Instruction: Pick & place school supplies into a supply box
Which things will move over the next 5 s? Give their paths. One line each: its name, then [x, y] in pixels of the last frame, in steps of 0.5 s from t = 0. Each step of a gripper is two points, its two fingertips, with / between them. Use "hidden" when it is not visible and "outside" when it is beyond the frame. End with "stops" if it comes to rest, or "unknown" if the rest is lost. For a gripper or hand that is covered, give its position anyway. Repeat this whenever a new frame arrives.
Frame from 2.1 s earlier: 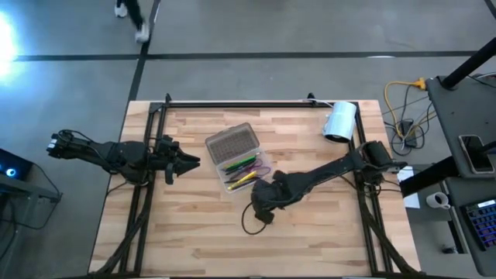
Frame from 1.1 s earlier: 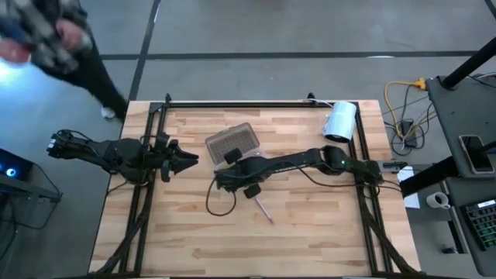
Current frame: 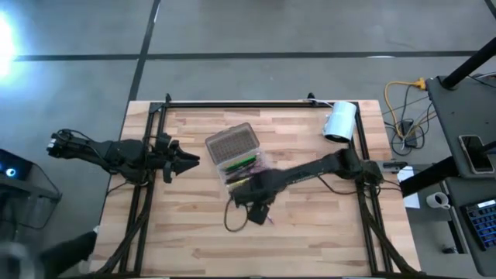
light purple pen: [263, 210] [263, 210] [263, 210] [265, 209] hidden hidden hidden hidden hidden [241, 164] [241, 164]
robot's right gripper: [262, 205]/[266, 197] [262, 213]/[268, 207] [263, 214]/[269, 209] [266, 212]/[270, 208] [267, 206]/[268, 206] [268, 182]/[269, 182] [251, 158]/[251, 158] [248, 159]/[247, 158] [246, 164]/[243, 157] [255, 168]/[255, 161] [286, 156]/[289, 151]

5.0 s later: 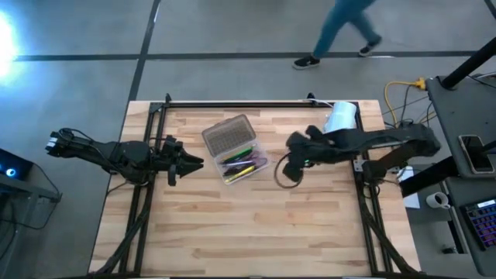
robot's left gripper: [203, 160]/[203, 164] [203, 160]/[203, 163] [203, 160]/[203, 164] [195, 158]/[194, 163] [198, 162]/[196, 168] [202, 155]/[201, 161] [194, 151]/[192, 156] [194, 140]/[194, 144] [209, 139]/[213, 141] [208, 124]/[212, 126] [204, 114]/[208, 114]
robot's right gripper: [286, 156]/[289, 151] [284, 161]/[285, 155] [286, 176]/[286, 172] [300, 168]/[299, 164] [302, 167]/[302, 163] [303, 164]/[302, 160] [303, 159]/[303, 156] [302, 147]/[302, 143] [283, 148]/[285, 146] [281, 146]/[282, 144] [271, 155]/[273, 154]

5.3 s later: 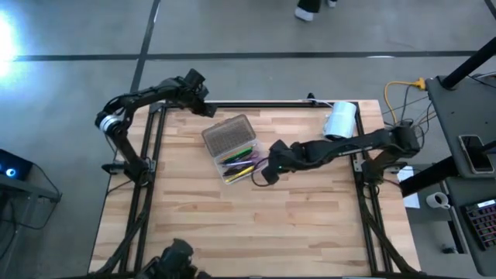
translucent plastic supply box: [236, 150] [237, 151] [239, 152] [240, 153] [243, 151] [239, 145] [239, 145] [239, 144] [240, 144] [245, 146] [250, 153]
light purple pen: [241, 164] [242, 165] [244, 166] [245, 167] [248, 165] [247, 157] [247, 157] [247, 157] [248, 158] [250, 159] hidden
black marker: [238, 170] [239, 171] [241, 173] [242, 174] [245, 172] [246, 164] stops
robot's left gripper: [208, 115]/[208, 115] [208, 122]/[208, 122] [211, 128]/[211, 128] [218, 131]/[218, 131] [223, 128]/[223, 128] [232, 138]/[232, 138] [220, 113]/[220, 113] [208, 123]/[208, 123] [214, 130]/[214, 130] [223, 128]/[223, 128] [238, 144]/[238, 144]
robot's right gripper: [273, 162]/[273, 162] [268, 176]/[268, 176] [262, 180]/[262, 180] [261, 176]/[261, 176] [262, 172]/[262, 172] [262, 166]/[262, 166] stops

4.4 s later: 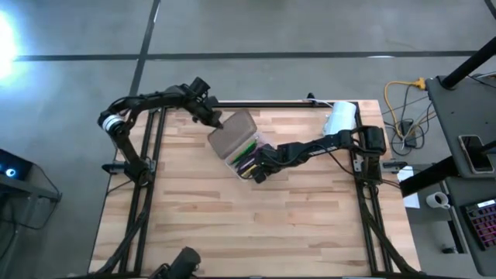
translucent plastic supply box: [243, 145] [250, 153] [252, 155] [252, 155] [252, 154] [252, 154] [250, 151] stops
robot's left gripper: [222, 128]/[222, 128] [234, 141]/[234, 141] [240, 148]/[240, 148] [252, 152]/[252, 152] [254, 159]/[254, 159] [254, 158]/[254, 158] [255, 159]/[255, 159] [256, 150]/[256, 150] [238, 126]/[238, 126] [212, 155]/[212, 155] [191, 155]/[191, 155]
robot's right gripper: [263, 168]/[263, 168] [263, 168]/[263, 168] [273, 176]/[273, 176] [278, 179]/[278, 179] [272, 172]/[272, 172] [264, 166]/[264, 166] [262, 163]/[262, 163] [269, 164]/[269, 164] [281, 159]/[281, 159] [298, 182]/[298, 182] [317, 172]/[317, 172]

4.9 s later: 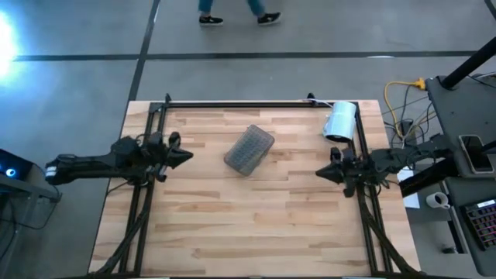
robot's left gripper: [196, 154]/[196, 154] [194, 154]/[194, 154] [199, 153]/[199, 153] [197, 155]/[197, 155] [199, 157]/[199, 157] [202, 162]/[202, 162] [202, 165]/[202, 165] stops
robot's right gripper: [314, 173]/[314, 173] [319, 170]/[319, 170] [314, 168]/[314, 168] [316, 147]/[316, 147] stops

